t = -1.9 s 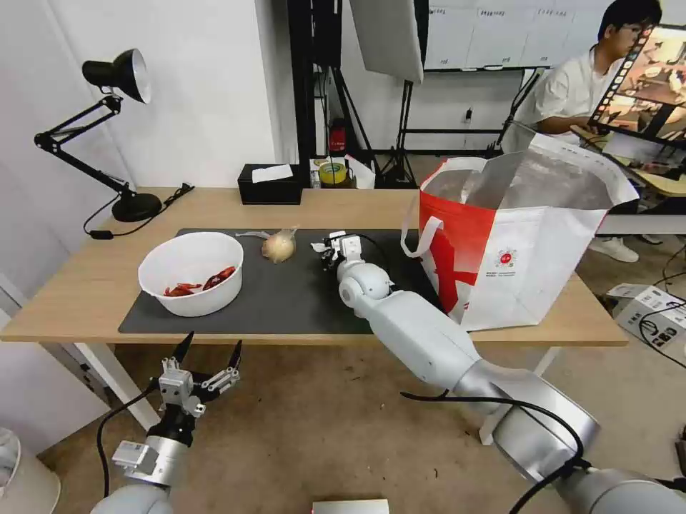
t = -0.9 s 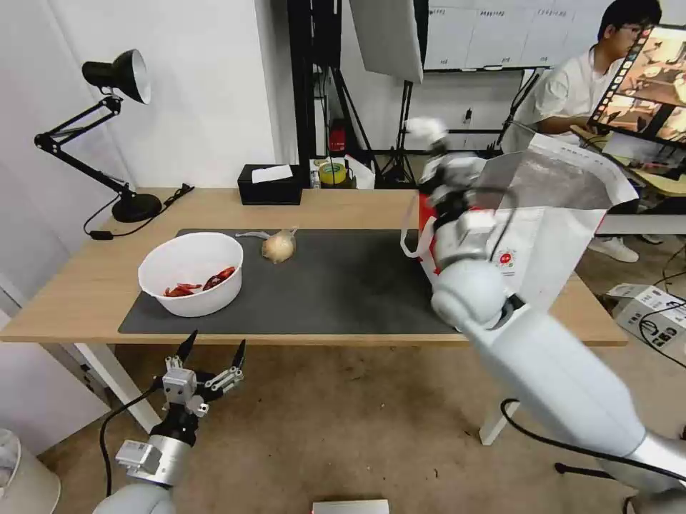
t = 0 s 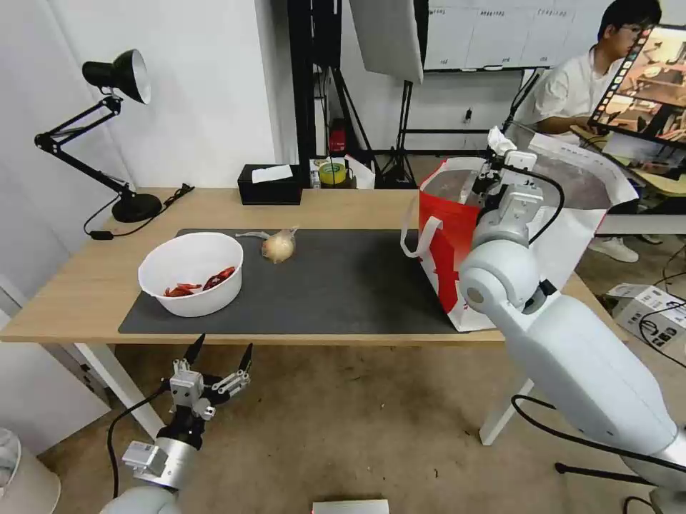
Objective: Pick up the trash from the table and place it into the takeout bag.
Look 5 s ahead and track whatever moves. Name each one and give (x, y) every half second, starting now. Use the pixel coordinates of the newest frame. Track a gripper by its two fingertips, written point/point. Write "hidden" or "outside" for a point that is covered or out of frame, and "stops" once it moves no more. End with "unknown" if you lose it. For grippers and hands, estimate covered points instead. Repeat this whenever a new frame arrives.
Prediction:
robot's left gripper: (203, 337)/(252, 346) (208, 335)/(257, 345) (204, 333)/(253, 342) (207, 330)/(255, 339) (201, 338)/(249, 346) (195, 339)/(244, 347) (193, 340)/(242, 348) (183, 338)/(232, 345) stops
robot's right gripper: (513, 156)/(495, 153) (530, 161)/(479, 153) (465, 158)/(411, 165) (448, 272)/(404, 295) (463, 346)/(418, 360) (452, 360)/(408, 373) (424, 303)/(381, 319) (354, 229)/(314, 241) (307, 210)/(271, 220) (299, 227)/(266, 240) (300, 236)/(269, 250)

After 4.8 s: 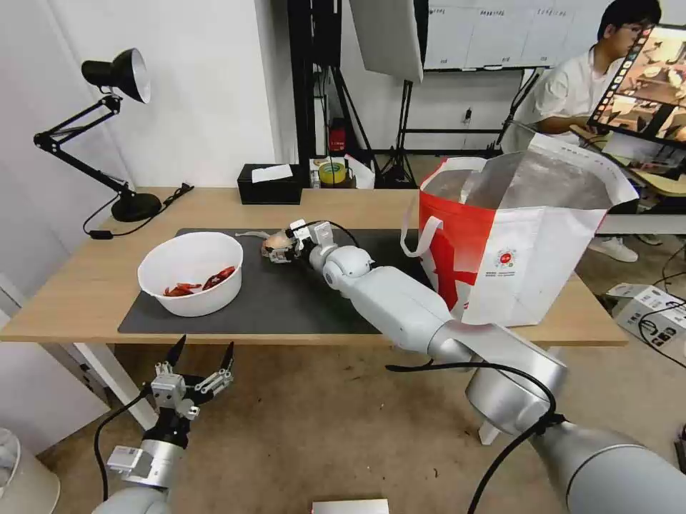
onion with dry stem: (278, 246) (278, 246) (278, 246) (280, 230) (281, 214) (332, 201) (380, 198) (457, 143) (505, 148) (505, 148) hidden
robot's right gripper: (299, 235)/(268, 249) (298, 232)/(268, 248) (298, 234)/(270, 250) (288, 242)/(276, 249) (279, 223)/(279, 224) (342, 210)/(341, 211) (390, 213)/(390, 213) (465, 152)/(464, 152) (502, 159)/(502, 159) (512, 157)/(490, 156) (525, 166)/(473, 164)

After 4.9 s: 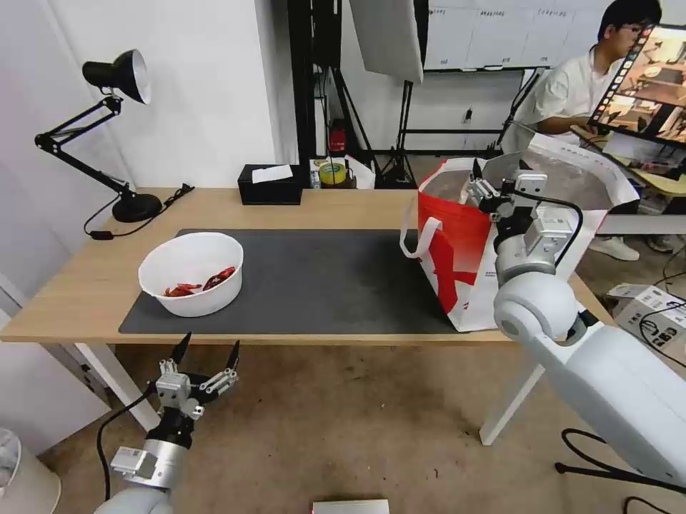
robot's left gripper: (190, 336)/(239, 344) (185, 333)/(235, 340) (185, 331)/(235, 338) (187, 335)/(236, 342) (187, 340)/(236, 347) (188, 340)/(237, 348) (186, 341)/(235, 348) (156, 296)/(207, 298) (139, 234)/(190, 241) (136, 245)/(180, 248) (132, 263)/(174, 262)
robot's right gripper: (522, 164)/(475, 162) (517, 161)/(461, 161) (457, 189)/(409, 201) (469, 293)/(426, 311) (483, 343)/(438, 358) (488, 348)/(441, 360) stops

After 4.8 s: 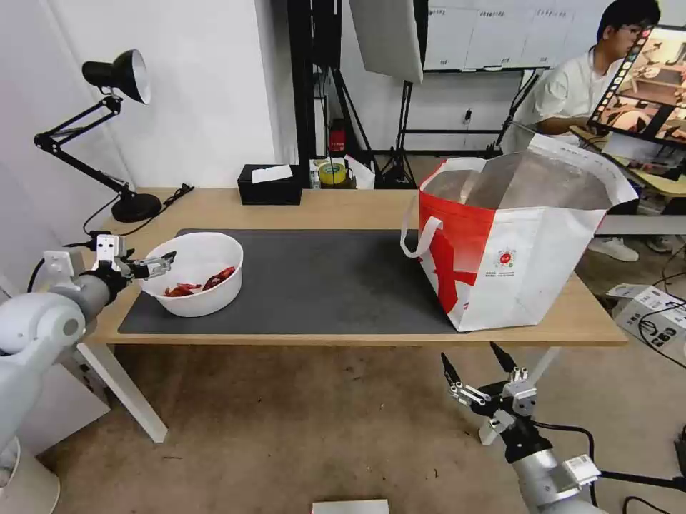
white bowl with crayfish shells: (192, 273) (192, 273) (192, 273) (192, 273) (194, 274) (200, 274) (215, 264) (266, 217) (351, 171) (427, 155) (503, 139)
robot's left gripper: (133, 252)/(176, 253) (121, 268)/(164, 265) (133, 274)/(173, 266) (142, 279)/(178, 271) (156, 278)/(170, 275) (163, 277)/(163, 277) (181, 248)/(181, 248) (230, 196)/(230, 196) (307, 147)/(307, 147) (390, 105)/(390, 105) (457, 117)/(458, 117)

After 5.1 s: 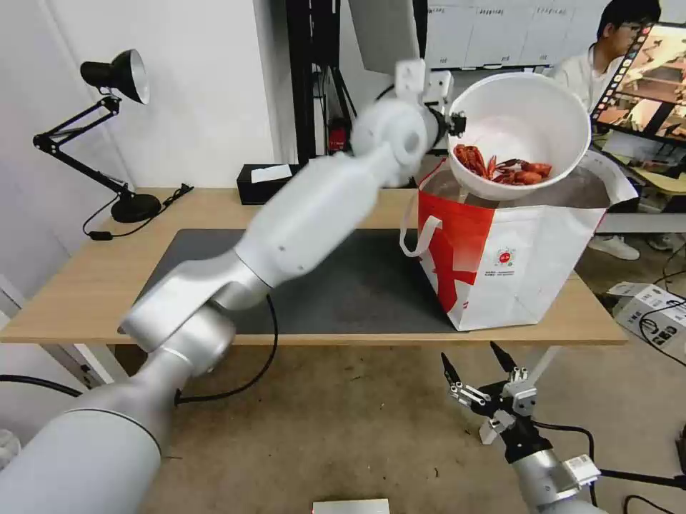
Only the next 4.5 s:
white bowl with crayfish shells: (519, 136) (500, 161) (491, 191) (476, 214) (463, 232) (468, 237) stops
robot's left gripper: (458, 119)/(459, 119) (450, 139)/(450, 139) (450, 166)/(451, 166) (446, 193)/(446, 194) (439, 185)/(457, 194) (421, 146)/(463, 165) (356, 169)/(398, 188) (312, 206)/(353, 226) (241, 236)/(289, 256) (166, 293)/(220, 301)

